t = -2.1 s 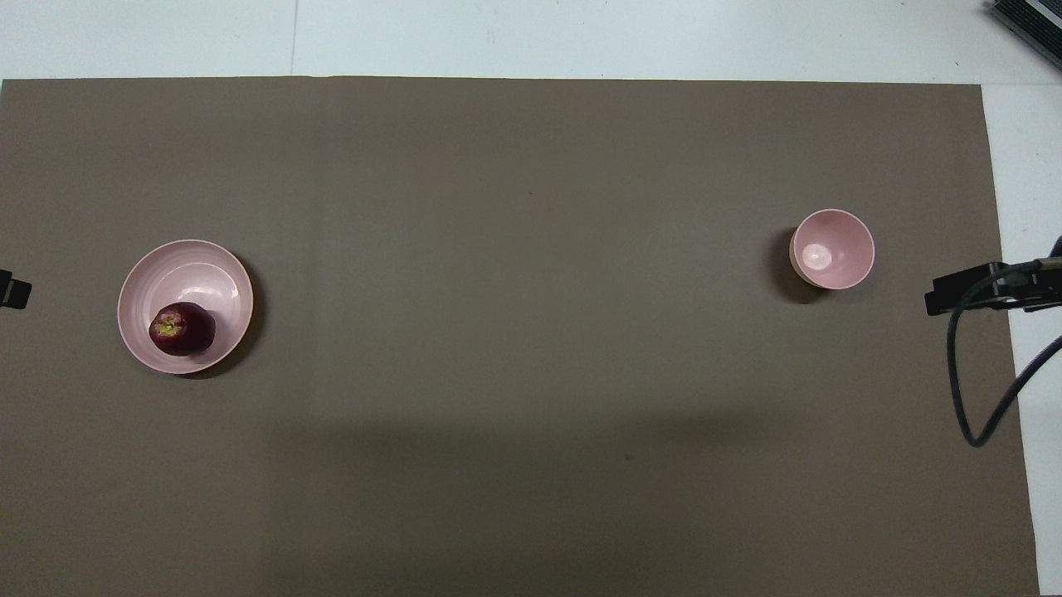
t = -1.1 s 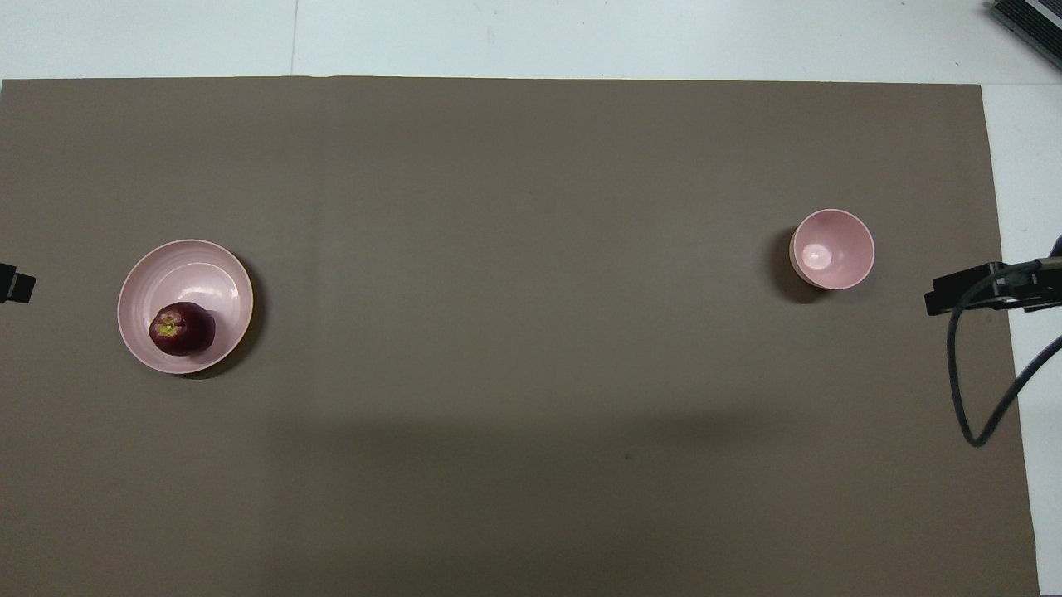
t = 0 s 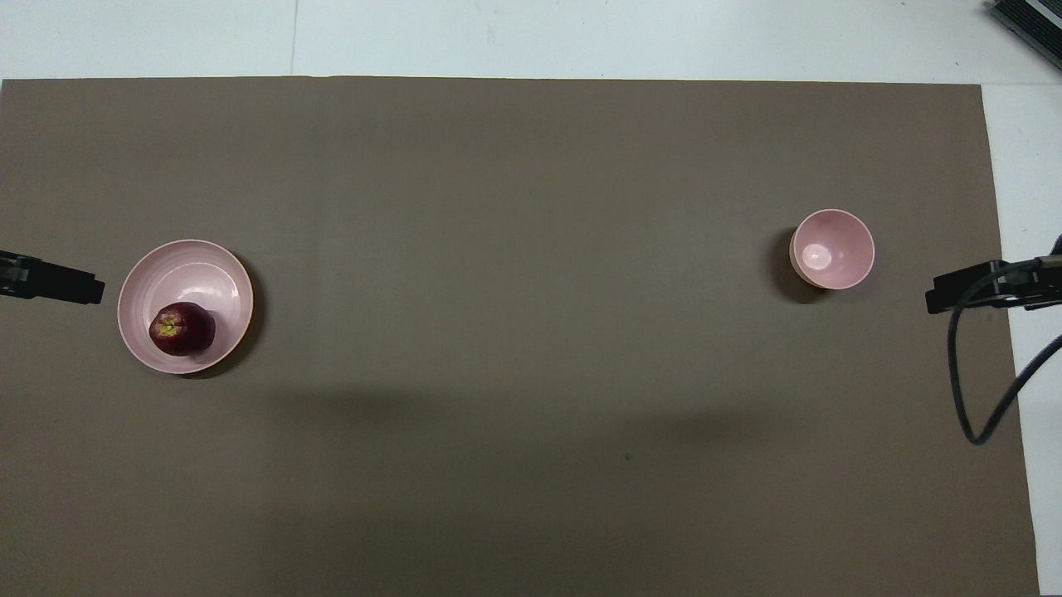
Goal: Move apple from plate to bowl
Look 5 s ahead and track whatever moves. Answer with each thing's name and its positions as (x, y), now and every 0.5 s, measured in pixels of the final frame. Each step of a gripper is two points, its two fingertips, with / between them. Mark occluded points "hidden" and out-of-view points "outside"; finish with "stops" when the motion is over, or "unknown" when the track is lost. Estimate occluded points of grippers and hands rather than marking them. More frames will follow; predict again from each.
dark red apple: (183, 328) (183, 328) (183, 328) (183, 328) (183, 328) (181, 322) (192, 311) (260, 301) (348, 294) (415, 291) (463, 293)
robot's left gripper: (94, 291)/(4, 276) (152, 309)/(76, 298) (187, 321)/(120, 314) (208, 325)/(147, 319) (206, 322)/(157, 318) (203, 312)/(155, 307) (210, 300)/(161, 297) (305, 288)/(265, 293) (363, 275)/(334, 290) (416, 267)/(394, 289) (478, 275)/(452, 297)
robot's right gripper: (1024, 300)/(933, 302) (1035, 298)/(943, 301) (1031, 298)/(938, 301) (1013, 300)/(920, 301) (962, 318)/(876, 299) (881, 342)/(803, 304) (815, 341)/(750, 290) (709, 344)/(664, 280) (636, 333)/(604, 260) (562, 315)/(545, 246) (506, 320)/(495, 253)

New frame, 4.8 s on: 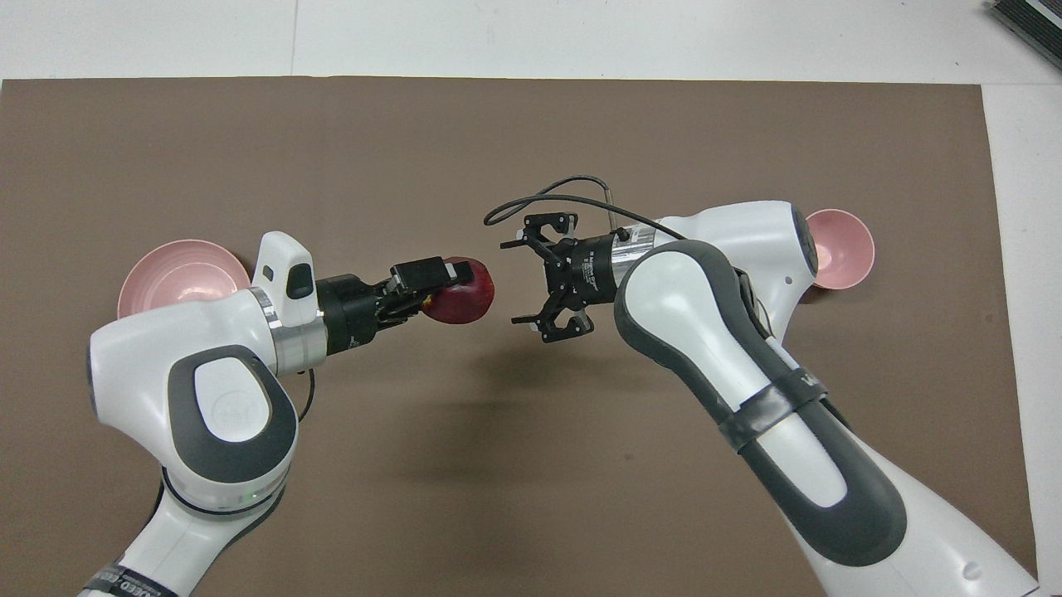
dark red apple: (458, 290) (471, 297) (468, 296) (478, 305) (479, 304) (503, 289) (572, 261) (662, 243) (768, 230) (843, 234) (831, 250)
robot's left gripper: (465, 268)/(440, 291) (475, 273)/(449, 296) (477, 275)/(451, 298) (488, 281)/(461, 302) (488, 281)/(461, 302) (488, 272)/(453, 300) (468, 267)/(430, 291) (397, 306)/(345, 308) (284, 314)/(218, 296) (176, 292)/(91, 274) (88, 289)/outside
robot's right gripper: (515, 316)/(504, 249) (504, 330)/(490, 263) (487, 331)/(477, 261) (471, 334)/(462, 272) (471, 334)/(462, 272) (486, 320)/(477, 260) (561, 291)/(546, 233) (668, 265)/(647, 214) (788, 244)/(754, 205) (880, 263)/(843, 230) (841, 270)/(805, 240)

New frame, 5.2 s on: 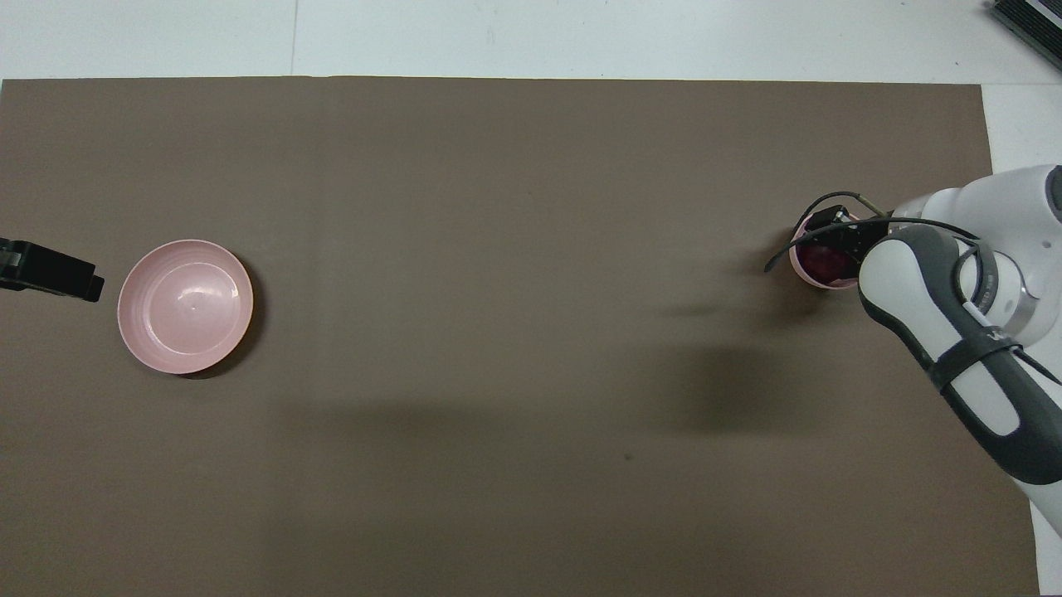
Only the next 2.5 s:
robot's left gripper: (92, 288)/outside (75, 278)/outside (66, 277)/outside (53, 277)/outside stops
robot's right gripper: (839, 272)/(803, 241) (876, 259)/(825, 228) (955, 249)/(882, 239) (997, 306)/(910, 301) (1033, 321)/(939, 316) (1030, 309)/(937, 303)

